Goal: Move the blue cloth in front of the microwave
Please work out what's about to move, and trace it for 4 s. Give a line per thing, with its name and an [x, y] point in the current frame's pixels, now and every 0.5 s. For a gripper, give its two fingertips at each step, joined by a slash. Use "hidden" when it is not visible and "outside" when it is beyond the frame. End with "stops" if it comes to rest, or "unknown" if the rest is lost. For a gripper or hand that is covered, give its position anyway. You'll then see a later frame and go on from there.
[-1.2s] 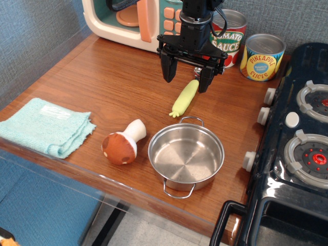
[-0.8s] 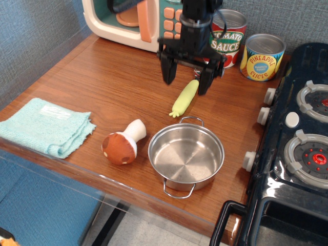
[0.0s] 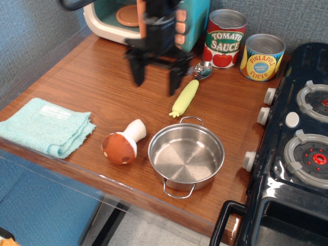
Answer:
light blue folded cloth: [47, 128] [47, 128] [47, 128] [47, 128] [50, 118] [71, 90] [101, 76] [115, 73] [117, 73]
black robot gripper: [139, 85]/[172, 95] [87, 110]/[119, 121] [42, 121]/[71, 133] [31, 125]/[58, 139] [37, 116]/[62, 130] [61, 87]/[85, 98] [90, 74]/[114, 84] [106, 60]/[131, 70] [106, 49]/[134, 58]

